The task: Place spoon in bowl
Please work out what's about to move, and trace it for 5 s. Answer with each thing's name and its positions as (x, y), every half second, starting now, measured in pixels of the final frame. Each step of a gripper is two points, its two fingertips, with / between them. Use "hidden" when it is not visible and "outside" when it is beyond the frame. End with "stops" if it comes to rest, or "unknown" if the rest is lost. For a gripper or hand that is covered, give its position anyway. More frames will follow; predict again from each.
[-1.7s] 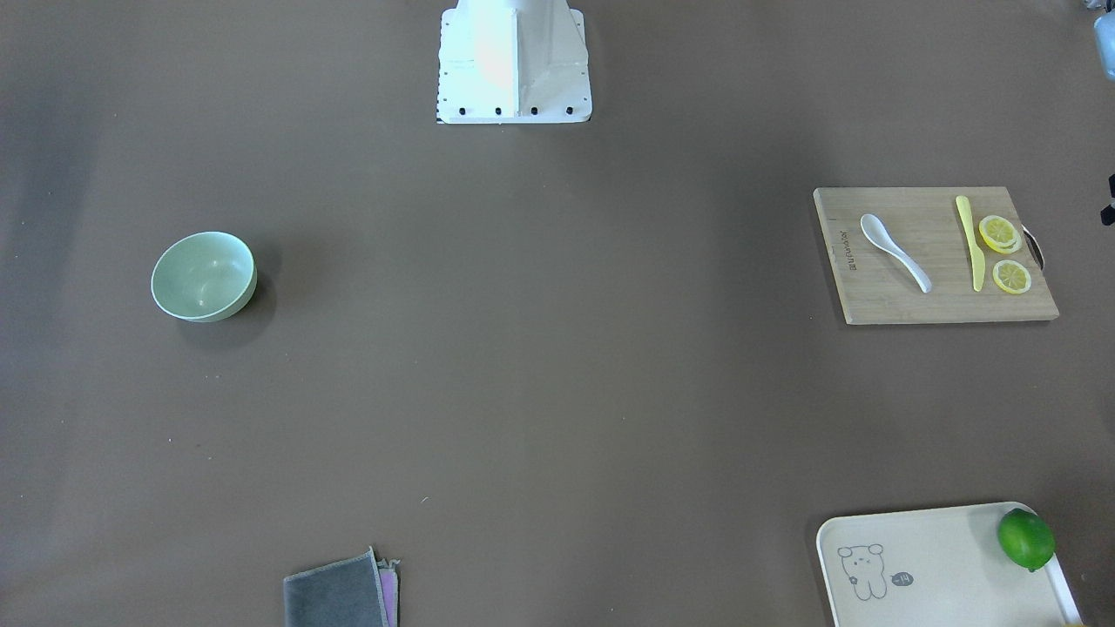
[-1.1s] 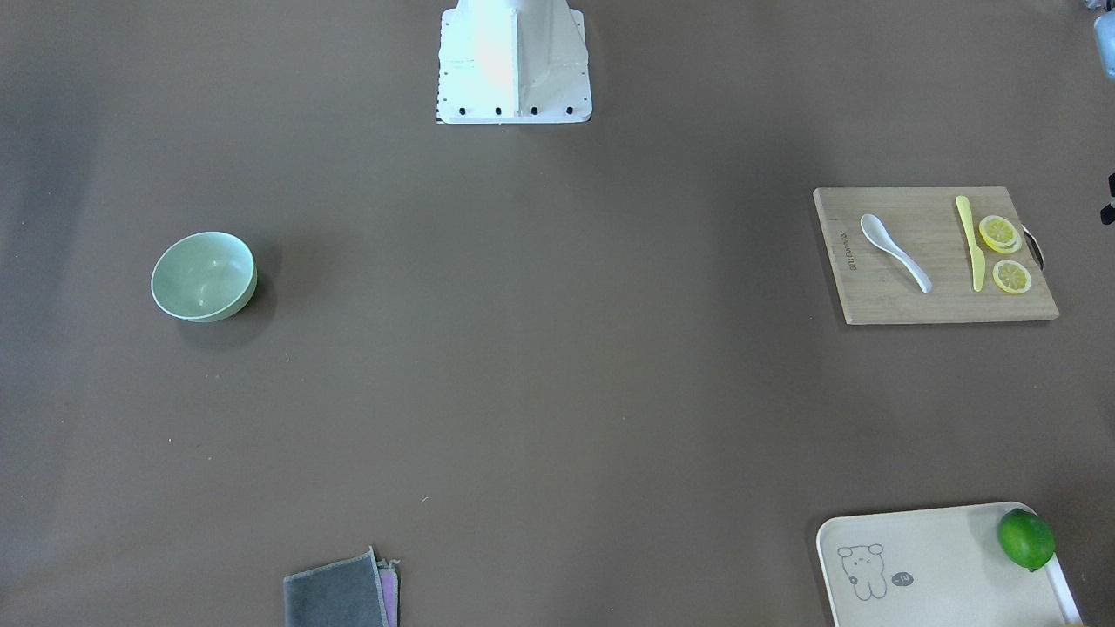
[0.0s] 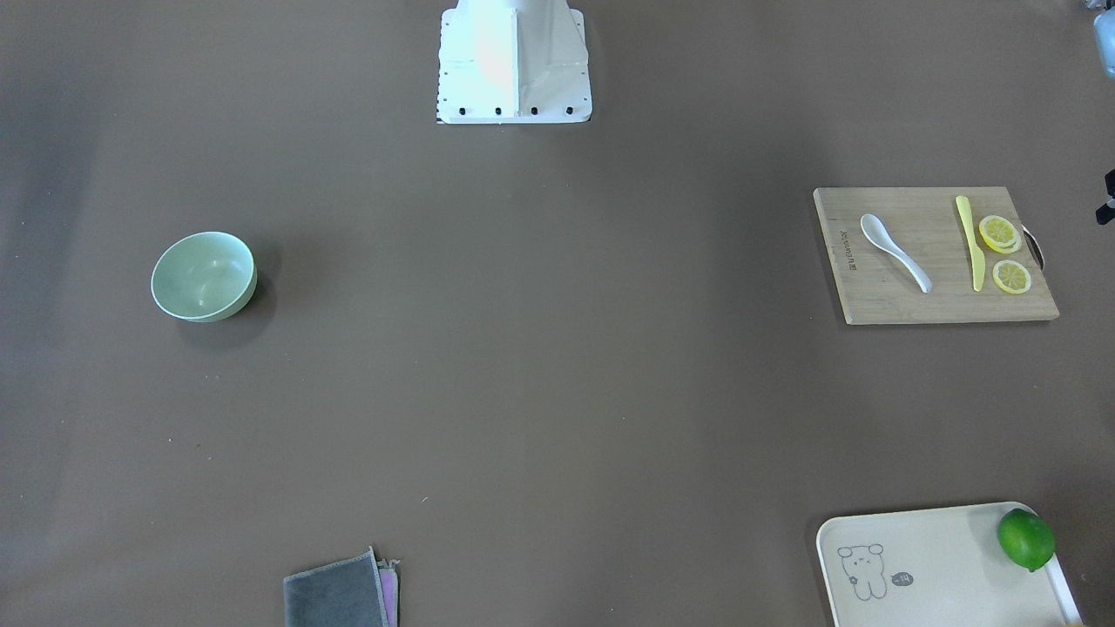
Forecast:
pale green bowl: (204, 277) (204, 277) (204, 277) (204, 277) (204, 277) (204, 277) (204, 277) (220, 278) (246, 279) (369, 282) (414, 280)
robot's left gripper: outside/(1097, 220) outside/(1092, 219) outside/(1070, 219) (1054, 246)/(991, 234) (1028, 254)/(965, 243) (1025, 257)/(962, 245) (1024, 257)/(961, 245) (1024, 256)/(961, 245) (1004, 250)/(947, 245) (991, 246)/(942, 248) (961, 254)/(921, 258)
robot's right gripper: outside outside outside (14, 231)/outside (120, 253)/(61, 261) (171, 275)/(117, 283) (191, 272)/(144, 280) (185, 277)/(163, 281) (212, 284)/(209, 285) (337, 283)/(334, 283) (414, 279)/(411, 279)

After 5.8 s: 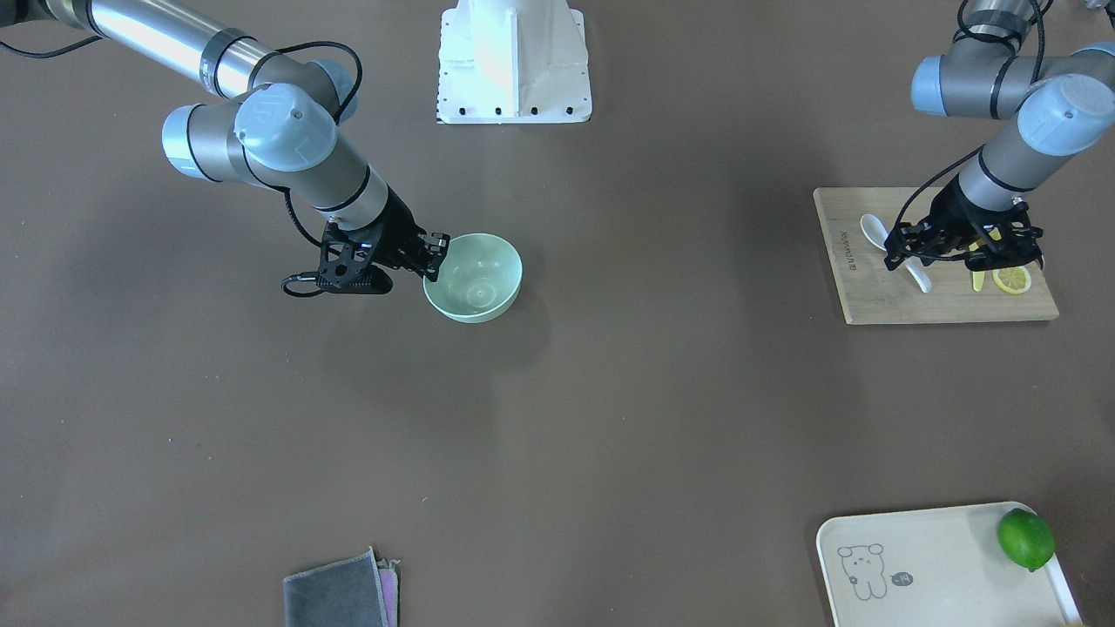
white spoon: (894, 251) (894, 251) (894, 249) (809, 257) (702, 267) (604, 285) (508, 304) (479, 312) stops
robot's left gripper: (923, 263)/(889, 266) (921, 262)/(898, 265) (906, 266)/(903, 266) (855, 276)/(852, 276) (724, 290)/(720, 290) (576, 286)/(571, 286) (507, 318)/(501, 319) (542, 306)/(480, 305) (678, 274)/(610, 267) (931, 291)/(852, 273) (1105, 287)/(1024, 264)
robot's right gripper: (437, 278)/(434, 278) (440, 279)/(438, 279) (447, 283)/(422, 283) (405, 295)/(348, 294) (242, 320)/(182, 322) (122, 323)/(57, 328) (90, 314)/(25, 320) (60, 306)/outside outside outside outside

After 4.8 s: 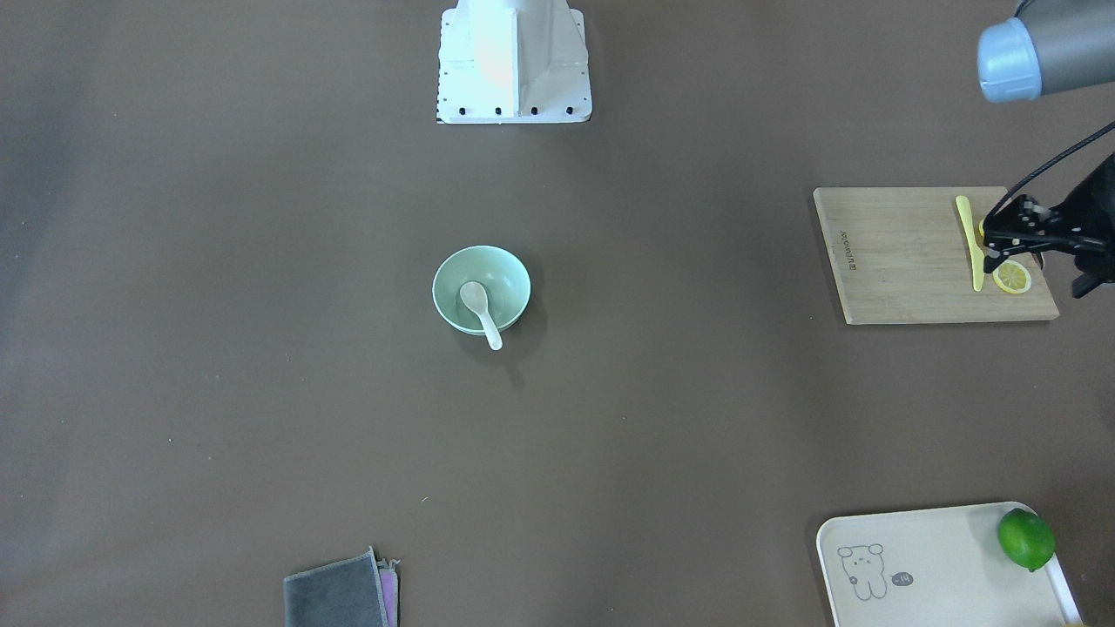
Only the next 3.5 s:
robot's left gripper: (1064, 292)/(983, 269) outside/(1044, 254) outside/(1074, 235) outside/(1082, 232) outside/(1093, 236) outside outside outside

